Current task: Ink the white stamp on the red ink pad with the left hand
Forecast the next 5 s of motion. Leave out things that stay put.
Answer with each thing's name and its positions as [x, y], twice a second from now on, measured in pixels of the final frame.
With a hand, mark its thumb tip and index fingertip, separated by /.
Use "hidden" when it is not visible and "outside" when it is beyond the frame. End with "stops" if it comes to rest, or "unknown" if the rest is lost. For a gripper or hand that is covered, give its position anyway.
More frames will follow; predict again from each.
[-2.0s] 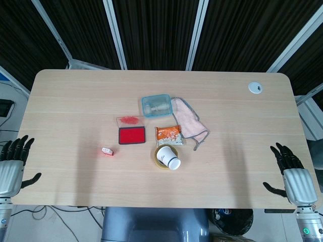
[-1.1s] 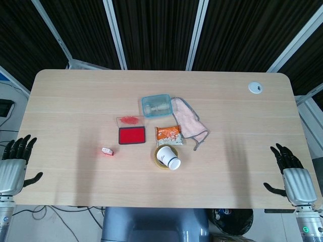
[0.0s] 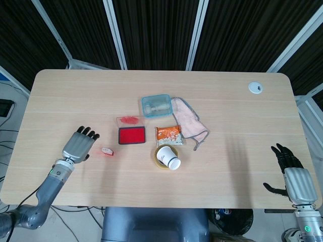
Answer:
small white stamp: [107, 152] [107, 152] [107, 152] [107, 152] [107, 152] [107, 151] [108, 148] [115, 141] [124, 138] hidden [131, 135]
left robot hand: [89, 155]/[98, 136] [99, 155]/[108, 139] [104, 154]/[114, 142] [106, 154]/[115, 143] [106, 154]/[114, 143] [106, 153]/[114, 144] [108, 149]/[114, 140] [114, 143]/[120, 133] [125, 139]/[130, 130] [129, 138]/[135, 129] [130, 137]/[135, 129]

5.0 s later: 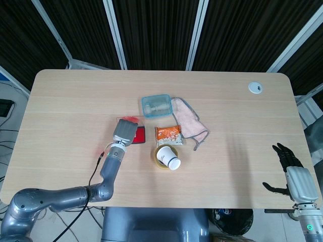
small white stamp: [131, 135] [130, 136] [130, 136] [128, 135] [128, 135] [127, 135] [124, 135] [114, 137] [103, 146] [106, 150] [108, 152]
left robot hand: [130, 137]/[135, 129] [129, 138]/[134, 130] [129, 138]/[134, 130] [127, 137]/[133, 129] [127, 137]/[132, 129] [126, 137]/[132, 129] [123, 137]/[129, 128] [113, 139]/[119, 130] [102, 148]/[108, 138] [105, 152]/[111, 142] [107, 154]/[113, 144]

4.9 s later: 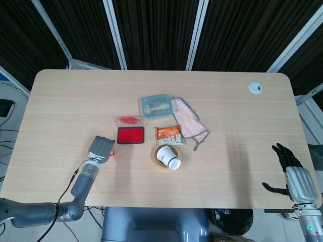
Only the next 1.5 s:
left robot hand: [107, 154]/[113, 144] [106, 154]/[114, 143] [102, 153]/[110, 134] [91, 154]/[97, 127]

